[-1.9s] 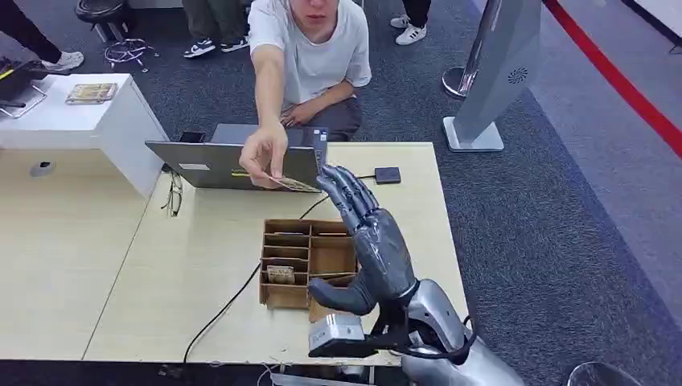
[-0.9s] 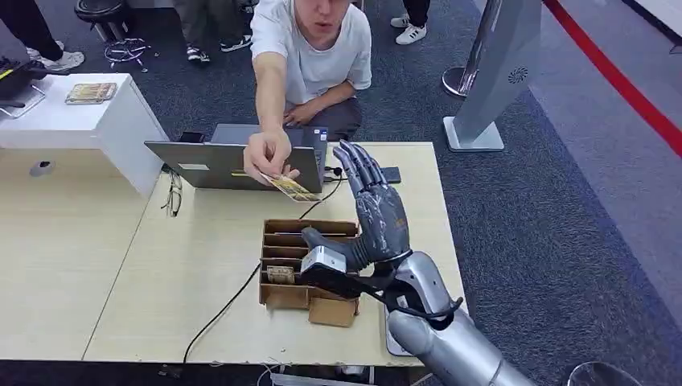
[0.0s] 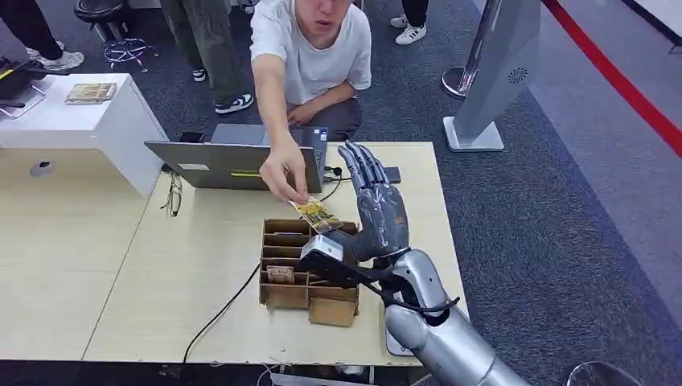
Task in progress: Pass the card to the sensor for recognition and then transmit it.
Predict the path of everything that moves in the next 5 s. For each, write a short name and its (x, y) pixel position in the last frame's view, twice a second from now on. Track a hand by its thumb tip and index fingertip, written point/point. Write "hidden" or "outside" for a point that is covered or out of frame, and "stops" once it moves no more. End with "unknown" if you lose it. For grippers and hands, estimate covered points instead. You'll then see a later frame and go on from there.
yellow printed card: (315, 214) (319, 216) (319, 216) (320, 216) (329, 199) (327, 203) (321, 227) (336, 266) (355, 293) (381, 304) (406, 313)
robot hand: (323, 234)/(340, 148) (326, 234)/(342, 149) (327, 234)/(342, 150) (328, 234)/(343, 150) (339, 203)/(335, 193) (338, 205)/(334, 195) (334, 225)/(331, 215) (349, 262)/(345, 253) (369, 288)/(363, 279) (393, 299)/(390, 287) (415, 310)/(415, 296)
human hand on the left: (304, 196)/(299, 202) (305, 199)/(299, 204) (306, 199)/(302, 204) (306, 200)/(302, 205) (315, 182)/(311, 190) (309, 143)/(290, 160) (282, 120)/(270, 133) (283, 121)/(272, 134) (283, 121)/(272, 135) (285, 119)/(275, 134) (286, 117)/(279, 132)

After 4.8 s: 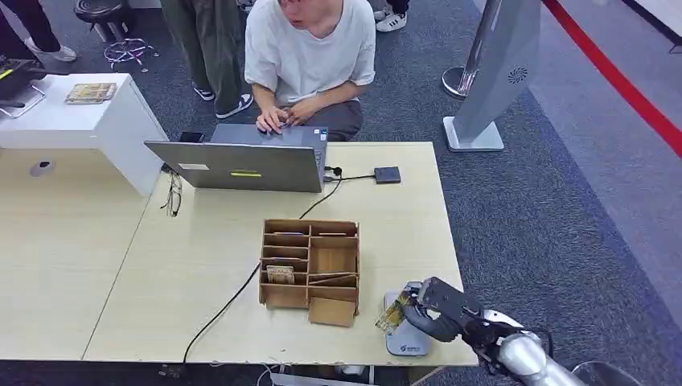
yellow printed card: (396, 311) (420, 316) (416, 316) (411, 317) (405, 315) (405, 310) (410, 308) (415, 306) (421, 304) (413, 292) (388, 260)
robot hand: (406, 308)/(406, 294) (429, 312)/(427, 297) (425, 311)/(422, 297) (421, 310)/(417, 297) (414, 304)/(410, 292) (410, 299)/(404, 289) (414, 299)/(408, 288) (420, 300)/(414, 289) (426, 301)/(421, 290) (419, 290)/(415, 277) (398, 258)/(396, 245)

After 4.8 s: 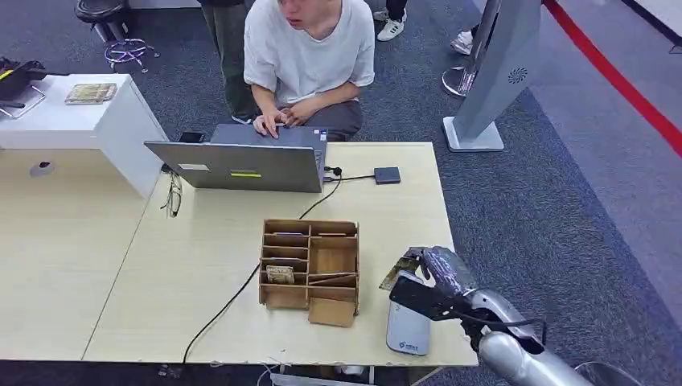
yellow printed card: (400, 273) (370, 240) (348, 213) (327, 187) (316, 172) (312, 158) (311, 145) (325, 144) (338, 151) hidden hidden
robot hand: (407, 273)/(405, 258) (385, 237)/(382, 225) (364, 211)/(362, 198) (344, 184)/(342, 171) (332, 171)/(331, 158) (327, 157)/(325, 143) (324, 143)/(321, 127) (331, 147)/(323, 130) (338, 159)/(328, 144) (337, 176)/(327, 161) (337, 187)/(320, 162)
human hand on the right: (287, 109)/(282, 121) (287, 109)/(282, 121) (311, 101)/(303, 112) (335, 94)/(323, 103) (342, 117)/(341, 141) (340, 128)/(335, 156) (336, 137)/(322, 165) (330, 139)/(322, 163) (331, 143)/(326, 164) (334, 152)/(325, 175) (322, 151)/(318, 175)

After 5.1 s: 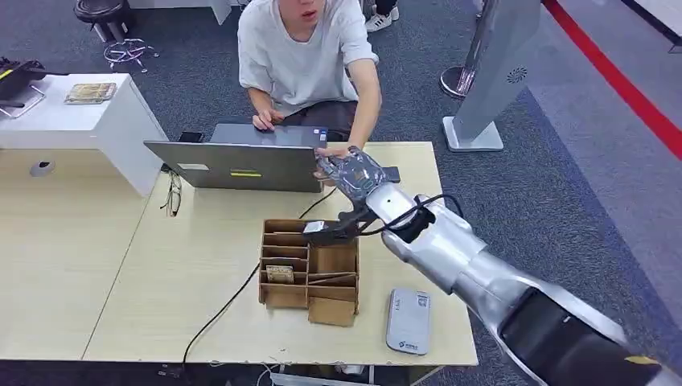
yellow printed card: hidden hidden hidden (334, 87) (321, 93) (309, 100) (302, 103) (303, 102) (303, 102) (308, 102) (319, 102)
robot hand: (337, 189)/(319, 161) (324, 182)/(315, 136) (310, 176)/(310, 112) (307, 184)/(309, 111) (318, 213)/(312, 144) (329, 243)/(315, 178) (337, 260)/(318, 199) (340, 258)/(320, 200) (343, 256)/(323, 201) (345, 254)/(326, 204) (344, 253)/(327, 210)
human hand on the left: (283, 117)/(273, 128) (282, 114)/(272, 126) (281, 111)/(271, 125) (280, 110)/(271, 125) (280, 114)/(270, 128) (280, 117)/(270, 130) (282, 116)/(273, 130) (286, 109)/(281, 123) (290, 102)/(289, 117) (300, 96)/(302, 112) (321, 93)/(321, 108)
human hand on the right: (319, 150)/(317, 175) (329, 124)/(322, 142) (339, 97)/(328, 108) (340, 84)/(326, 91) (328, 91)/(313, 97) (315, 98)/(301, 103) (308, 102)/(294, 107) (309, 101)/(296, 108) (311, 100)/(297, 108) (315, 99)/(303, 110) (323, 100)/(314, 112)

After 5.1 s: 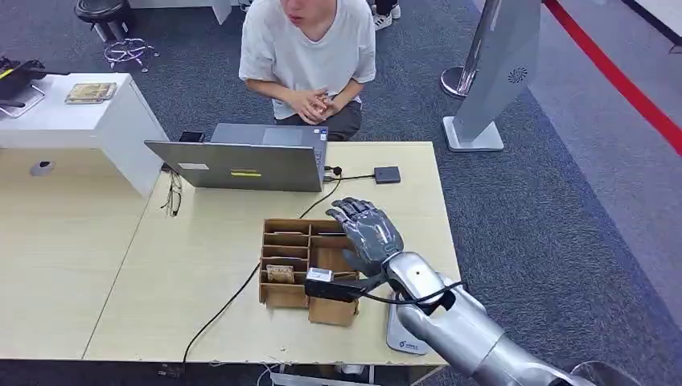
yellow printed card: (321, 102) (322, 104) (319, 104) (322, 103) (326, 101) (327, 103) (315, 109) (305, 106) hidden (317, 109) (318, 110)
beige printed card: (332, 236) (332, 236) (332, 236) (331, 237) (329, 236) (322, 225) (309, 198) (304, 181) (310, 182) (311, 182) (318, 182)
robot hand: (344, 253)/(327, 211) (342, 254)/(327, 215) (339, 248)/(331, 222) (336, 245)/(330, 226) (332, 241)/(327, 226) (326, 229)/(321, 213) (320, 205)/(314, 192) (319, 186)/(312, 177) (320, 184)/(313, 177) (319, 181)/(311, 174) (325, 178)/(316, 166)
human hand on the left: (325, 93)/(325, 108) (325, 108)/(330, 119) (323, 110)/(329, 118) (326, 109)/(332, 118) (330, 109)/(336, 117) (332, 109)/(339, 117) (321, 110)/(327, 118) (302, 103)/(308, 110) (319, 96)/(323, 108) (322, 101)/(322, 110) (324, 104)/(322, 112)
human hand on the right: (325, 100)/(317, 113) (329, 104)/(318, 113) (327, 104)/(315, 113) (330, 102)/(319, 110) (334, 100)/(323, 109) (335, 99)/(325, 109) (323, 106)/(314, 115) (313, 95)/(310, 110) (337, 81)/(317, 100) (306, 153)/(307, 171) (299, 171)/(297, 185)

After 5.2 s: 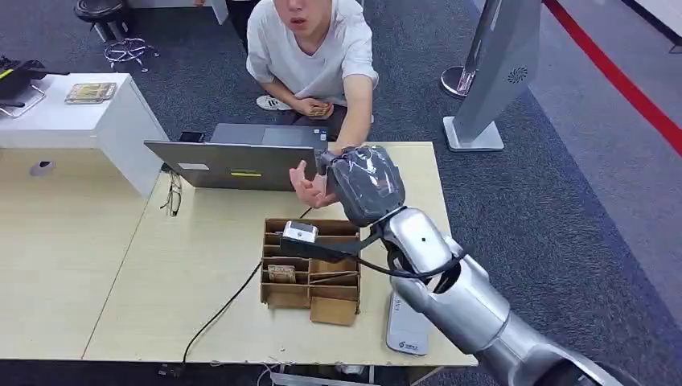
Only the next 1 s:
robot hand: (329, 177)/(320, 161) (321, 194)/(319, 144) (314, 207)/(318, 131)
human hand on the right: (303, 163)/(293, 176) (314, 163)/(309, 176) (323, 162)/(322, 176)

